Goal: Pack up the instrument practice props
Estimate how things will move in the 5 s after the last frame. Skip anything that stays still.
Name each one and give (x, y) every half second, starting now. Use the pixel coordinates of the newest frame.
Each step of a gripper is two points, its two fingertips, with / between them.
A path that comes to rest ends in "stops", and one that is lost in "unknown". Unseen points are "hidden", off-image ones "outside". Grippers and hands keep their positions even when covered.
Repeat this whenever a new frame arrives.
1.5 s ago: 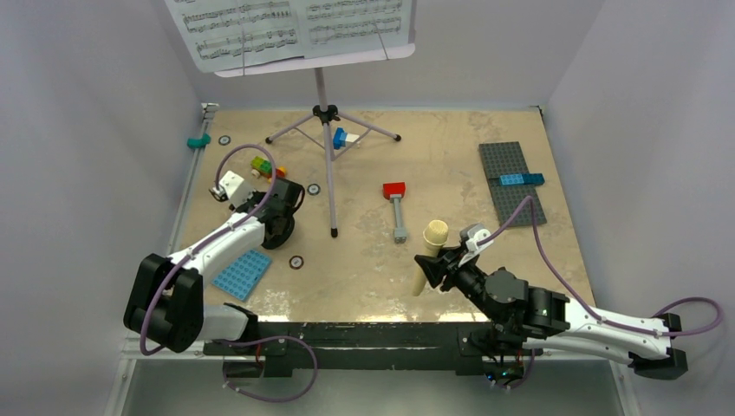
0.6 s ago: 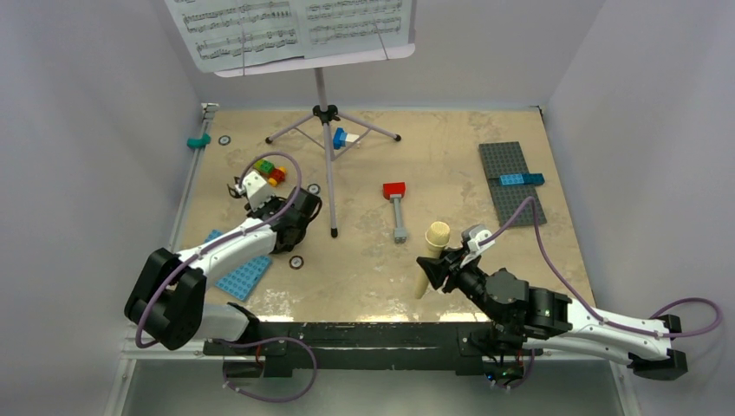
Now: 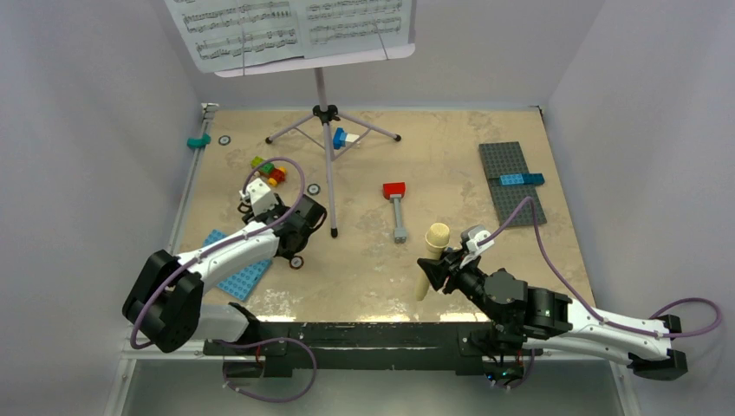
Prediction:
cream toy microphone: (432, 259) (420, 257) (408, 256) (397, 256) (386, 258) (377, 258) (320, 240) (214, 208) (219, 199) (250, 194) (234, 210)
robot's left gripper: (257, 228)/(272, 216) (263, 242)/(284, 227) (290, 268)/(324, 262) (369, 260)/(391, 282) (378, 258)/(393, 285) (384, 269)/(389, 280) (344, 252)/(352, 259) (218, 223)/(227, 218) (228, 215)/(241, 213) (257, 204)/(271, 203) (218, 198)/(230, 192)
robot's right gripper: (419, 259)/(429, 253) (419, 260)/(429, 254) (405, 261)/(414, 255) (384, 258)/(390, 252) (372, 261)/(375, 255) (369, 259)/(371, 253) (383, 264)/(393, 243) (388, 265)/(402, 244) (385, 266)/(400, 245) (388, 268)/(403, 246) (392, 270)/(406, 247)

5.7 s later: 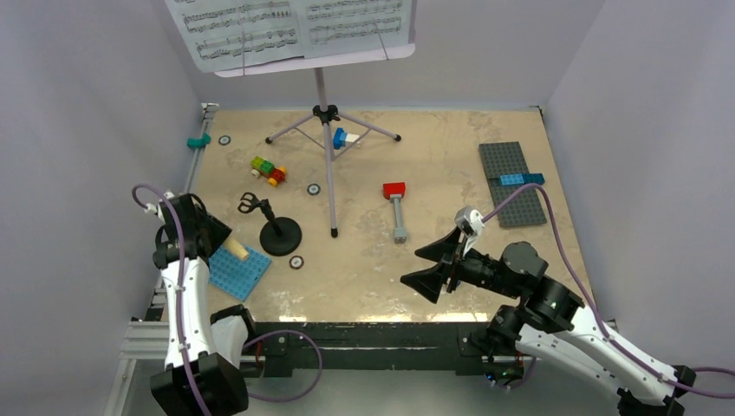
cream toy microphone: (212, 231) (229, 244) (235, 245) stops
robot's left gripper: (219, 239)/(227, 230) (241, 247)/(247, 238) (243, 253)/(249, 243) (243, 250)/(249, 240) (243, 254)/(249, 242) (239, 258)/(249, 238) (215, 253)/(232, 222) (223, 207)/(247, 189) (297, 164)/(328, 167) (317, 152)/(346, 153) (323, 149)/(342, 149)
robot's right gripper: (400, 277)/(414, 252) (397, 277)/(411, 253) (400, 276)/(414, 252) (400, 277)/(415, 253) (399, 277)/(415, 254) (402, 278)/(416, 255) (401, 279)/(416, 256) (394, 274)/(411, 251) (389, 264)/(410, 244) (394, 255)/(417, 237) (399, 252)/(424, 235)

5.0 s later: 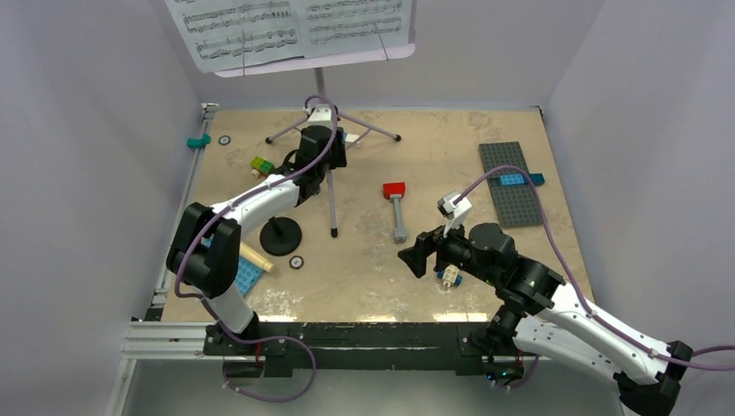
lilac tripod music stand: (317, 78) (330, 82) (353, 90) (369, 105) (366, 111) stops
sheet music page: (354, 25) (371, 28) (403, 38) (424, 55) (424, 62) stops
sheet music page: (238, 31) (253, 32) (278, 39) (286, 50) (278, 56) stops
robot's left gripper: (324, 149)/(342, 149) (338, 148)/(342, 148) (359, 165)/(363, 165) (370, 192)/(374, 193) (368, 203)/(371, 204) (355, 194)/(378, 201) (353, 197)/(378, 215) (350, 160)/(377, 189) (358, 125)/(387, 159) (397, 95)/(432, 120) (400, 65)/(426, 74)
robot's right gripper: (399, 252)/(424, 235) (407, 251)/(432, 233) (413, 251)/(440, 235) (416, 254)/(442, 238) (419, 257)/(445, 241) (438, 233)/(467, 219) (489, 183)/(526, 172) (494, 124)/(539, 110) (478, 81)/(523, 62) (467, 94)/(510, 80) (486, 93)/(530, 80)

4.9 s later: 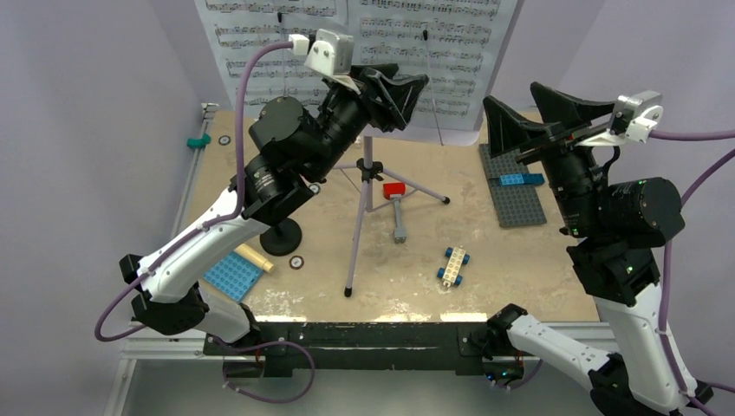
robot's left gripper: (398, 65)/(425, 75) (409, 71)/(436, 81) (417, 70)/(441, 79) (432, 73)/(444, 77) (443, 76)/(443, 76) (438, 83)/(438, 83) (433, 90)/(433, 90) (427, 93)/(427, 93) stops
robot's right gripper: (486, 93)/(530, 80) (486, 93)/(530, 80) (490, 96)/(533, 83) (487, 97)/(531, 83) (481, 101)/(526, 84) (492, 95)/(540, 77) (482, 94)/(528, 75) (475, 104)/(511, 82) (462, 94)/(490, 78) (463, 104)/(496, 85) (460, 104)/(485, 88)

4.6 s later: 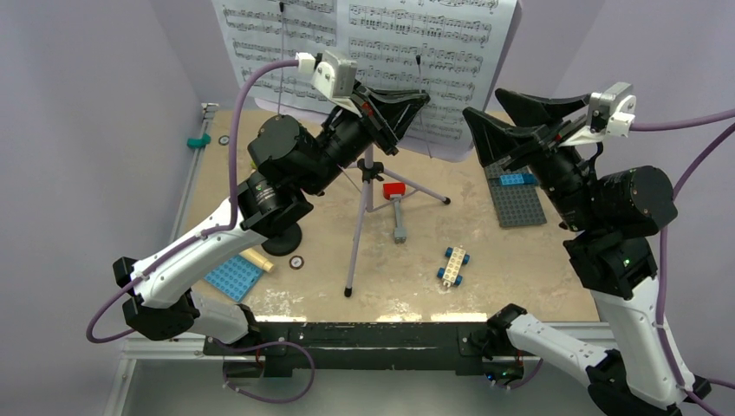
sheet music page: (418, 71) (418, 71) (422, 72) (496, 78) (543, 99) (523, 152) (507, 215) (432, 233) hidden hidden hidden
robot's left gripper: (428, 94)/(428, 94) (428, 95)/(428, 95) (429, 96)/(429, 96) (427, 95)/(427, 95) (427, 91)/(427, 91) (425, 84)/(452, 101) (372, 95)/(413, 119) (327, 136)/(362, 153) (318, 167)/(348, 181) (305, 178)/(335, 188) (318, 185)/(352, 195)
robot's right gripper: (465, 105)/(494, 87) (459, 100)/(482, 85) (455, 92)/(460, 89) (495, 108)/(495, 108) (550, 161)/(550, 161) (540, 193)/(540, 193) (529, 260)/(529, 260) (465, 249)/(465, 249) (468, 198)/(468, 198) (474, 113)/(474, 113) (467, 92)/(467, 92)

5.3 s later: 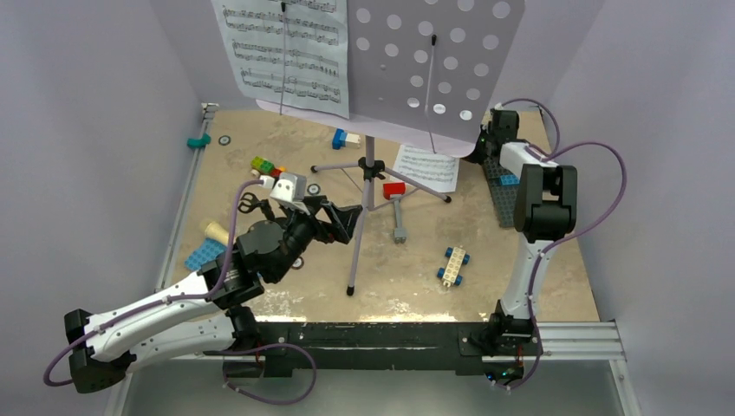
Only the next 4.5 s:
robot's left gripper: (327, 196)/(360, 205) (329, 203)/(361, 211) (324, 204)/(356, 212) (300, 189)/(331, 197) (246, 151)/(285, 159) (193, 93)/(245, 102) (245, 44)/(296, 59) (263, 50)/(297, 61) (275, 42)/(300, 51) (287, 44)/(291, 45)
robot's right gripper: (455, 152)/(455, 152) (458, 139)/(469, 149) (485, 115)/(502, 130) (419, 214)/(436, 215) (370, 240)/(391, 222) (338, 174)/(373, 150) (334, 103)/(380, 87) stops

